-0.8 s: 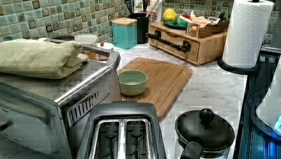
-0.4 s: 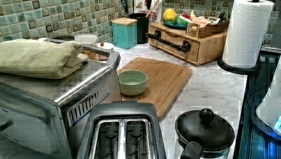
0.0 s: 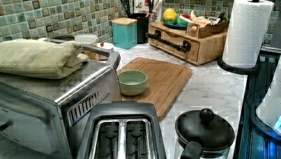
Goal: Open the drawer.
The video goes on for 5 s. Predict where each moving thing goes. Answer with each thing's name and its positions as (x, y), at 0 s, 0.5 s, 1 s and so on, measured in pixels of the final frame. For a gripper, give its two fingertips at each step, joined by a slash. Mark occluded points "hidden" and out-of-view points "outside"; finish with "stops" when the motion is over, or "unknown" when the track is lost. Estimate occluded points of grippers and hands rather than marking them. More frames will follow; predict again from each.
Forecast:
wooden drawer with black handle: (190, 39) (190, 39) (190, 39) (190, 39) (190, 39) (190, 39) (190, 39) (190, 39) (190, 39) (187, 40) (182, 42)
black robot gripper: (129, 16)/(151, 13) (136, 24)/(153, 19) (144, 29)/(159, 23) (149, 25)/(165, 21) (150, 29)/(166, 25) (152, 34)/(168, 29) (150, 37)/(166, 32) (154, 46)/(168, 39) (158, 56)/(170, 48) (153, 59)/(166, 50) (146, 59)/(160, 52)

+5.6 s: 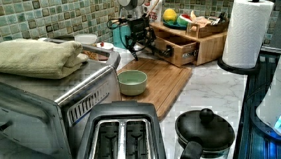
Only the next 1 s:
wooden drawer with black handle: (176, 43) (166, 47) (160, 48)
black robot gripper: (137, 61)/(153, 54) (121, 62)/(139, 57) (112, 63)/(130, 59)

